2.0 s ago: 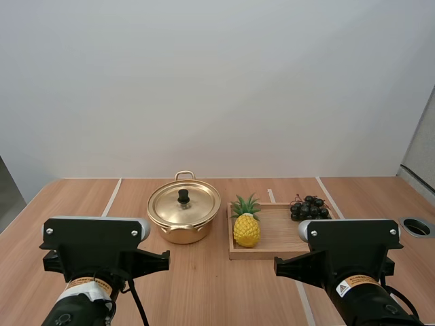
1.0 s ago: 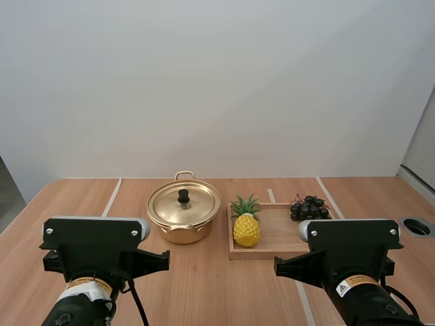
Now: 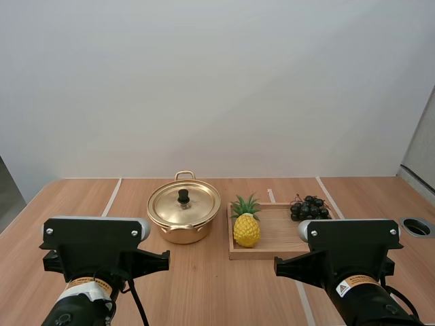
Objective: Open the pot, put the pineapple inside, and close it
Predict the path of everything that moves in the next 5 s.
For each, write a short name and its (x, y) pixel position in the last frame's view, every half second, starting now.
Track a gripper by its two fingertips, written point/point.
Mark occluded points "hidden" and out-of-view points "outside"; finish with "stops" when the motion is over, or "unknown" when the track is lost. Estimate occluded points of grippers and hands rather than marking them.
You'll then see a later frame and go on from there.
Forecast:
robot's left gripper: (124, 230)/(124, 230) (124, 230)/(124, 230) (124, 230)/(124, 230) (124, 230)/(124, 230) (124, 230)/(124, 230) (124, 230)/(124, 230) (106, 230)/(140, 230) (102, 230)/(145, 229) (94, 180)/(143, 189) (24, 56)/(107, 75) (75, 48)/(130, 59)
robot's right gripper: (315, 242)/(315, 242) (315, 242)/(315, 242) (315, 242)/(315, 242) (315, 242)/(315, 242) (314, 242)/(314, 242) (314, 242)/(314, 242) (314, 243)/(324, 243) (299, 244)/(340, 242) (314, 212)/(360, 203) (350, 122)/(418, 109) (345, 123)/(407, 110)

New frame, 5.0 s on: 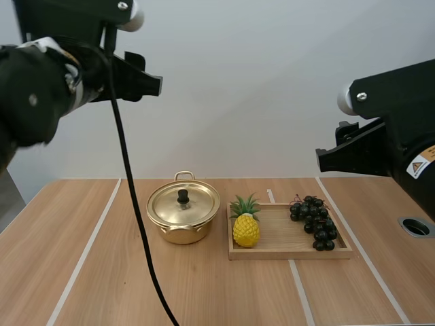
gold pot lid with black knob: (184, 202) (184, 202) (184, 202) (184, 202) (184, 202) (184, 202) (184, 202) (184, 202) (190, 179) (193, 76) hidden
robot's left gripper: (75, 48)/(130, 59) (170, 140)/(199, 151) (179, 176)/(202, 185) (170, 180)/(191, 192) (177, 187)/(196, 199) (177, 184)/(196, 196) (178, 190)/(197, 202) (177, 192)/(195, 204) (181, 190)/(189, 195) (189, 84)/(199, 89) outside
robot's right gripper: (345, 123)/(407, 110) (345, 150)/(404, 138) (346, 154)/(404, 141) (352, 156)/(412, 145) (356, 158)/(417, 149) (354, 158)/(414, 149) (354, 159)/(414, 148) (354, 159)/(414, 148) (353, 159)/(413, 149) (342, 159)/(400, 151) (295, 157)/(341, 153)

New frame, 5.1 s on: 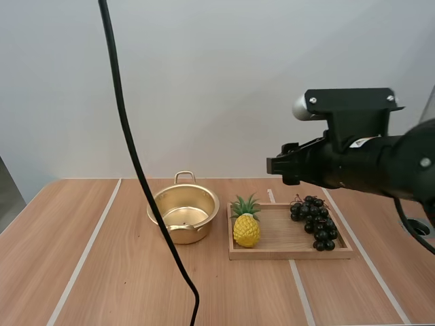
yellow toy pineapple: (246, 223) (246, 223) (246, 223) (246, 222) (246, 219) (246, 218) (245, 210) (241, 167) (228, 93) (193, 92) (189, 152)
robot's right gripper: (281, 161)/(323, 159) (251, 202)/(281, 203) (239, 212)/(267, 212) (240, 219)/(267, 219) (236, 232)/(262, 232) (234, 226)/(259, 225) (233, 225)/(257, 223) (228, 180)/(252, 177) (222, 95)/(249, 92) (175, 107)/(197, 103) (175, 191)/(190, 180)

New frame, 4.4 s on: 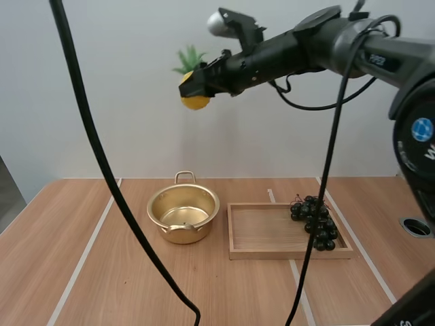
yellow toy pineapple: (194, 80) (190, 140) (186, 200) (192, 206) (192, 206) (190, 209) (186, 215) stops
robot's left gripper: outside outside outside outside outside outside outside outside outside outside/(153, 3) (175, 122)/(186, 127)
robot's right gripper: (184, 85)/(208, 84) (172, 184)/(188, 173) (182, 209)/(196, 197) (188, 218)/(201, 206) (189, 218)/(203, 206) (189, 217)/(204, 206) (186, 205)/(200, 194) (193, 127)/(213, 115) (266, 27)/(301, 16) outside outside

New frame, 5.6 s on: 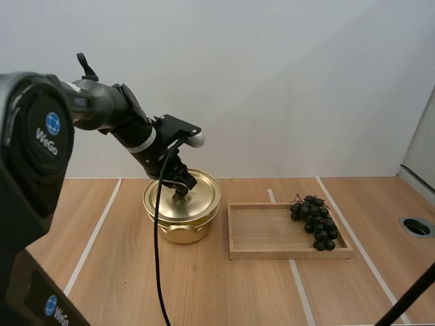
gold pot lid with black knob: (182, 196) (175, 201) (181, 200) stops
robot's left gripper: (179, 184)/(187, 190) (174, 190)/(182, 195) (180, 189)/(187, 194) (180, 190)/(187, 195) (182, 195)/(189, 200) (175, 166)/(194, 181) outside outside outside outside (51, 169)/(108, 168)
robot's right gripper: outside outside outside outside outside outside outside outside (278, 51)/(326, 66) (283, 90)/(333, 94) (283, 187)/(327, 178)

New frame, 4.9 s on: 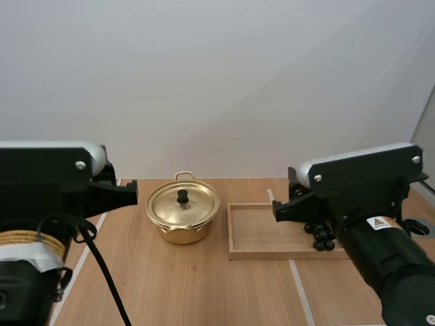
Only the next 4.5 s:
robot's left gripper: (32, 147)/(96, 145) (75, 214)/(124, 214) (75, 217)/(123, 216) (90, 229)/(129, 224) (109, 227)/(109, 227) (118, 221)/(118, 221) (120, 222)/(120, 222) (128, 232)/(128, 232) stops
robot's right gripper: (294, 169)/(341, 161) (256, 213)/(296, 201) (284, 211)/(325, 211) (293, 207)/(335, 208) (320, 185)/(367, 190) (296, 216)/(338, 219) (291, 239)/(331, 241) (291, 240)/(332, 242) (311, 242)/(311, 242) (313, 242)/(313, 242)

